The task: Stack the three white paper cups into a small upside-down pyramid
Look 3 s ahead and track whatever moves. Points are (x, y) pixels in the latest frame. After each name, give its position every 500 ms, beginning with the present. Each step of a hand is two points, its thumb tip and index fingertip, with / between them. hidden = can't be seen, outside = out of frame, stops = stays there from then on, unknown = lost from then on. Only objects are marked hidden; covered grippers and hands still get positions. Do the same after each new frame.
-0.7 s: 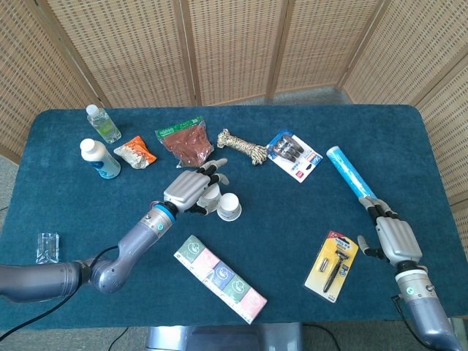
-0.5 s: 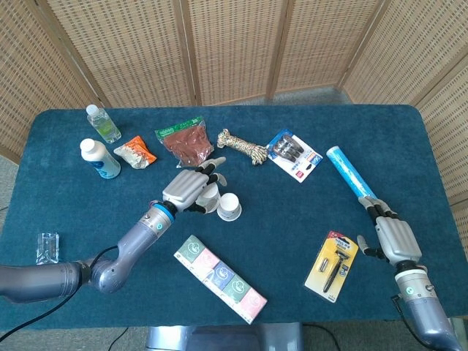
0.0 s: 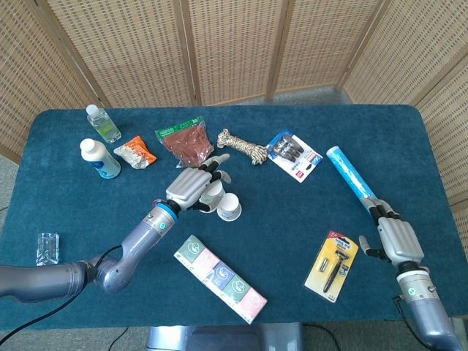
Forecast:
left robot hand: (215, 205)/(230, 181) (218, 203)/(233, 174) (217, 198)/(233, 161) (168, 207)/(184, 164) (69, 256)/(72, 208) (18, 300)/(12, 253) (21, 302)/(17, 257)
right robot hand: (361, 237)/(362, 198) (363, 238)/(363, 198) (364, 236)/(365, 197) (368, 229)/(369, 189) (368, 228)/(369, 186) (374, 241)/(378, 199) (374, 249)/(377, 207)

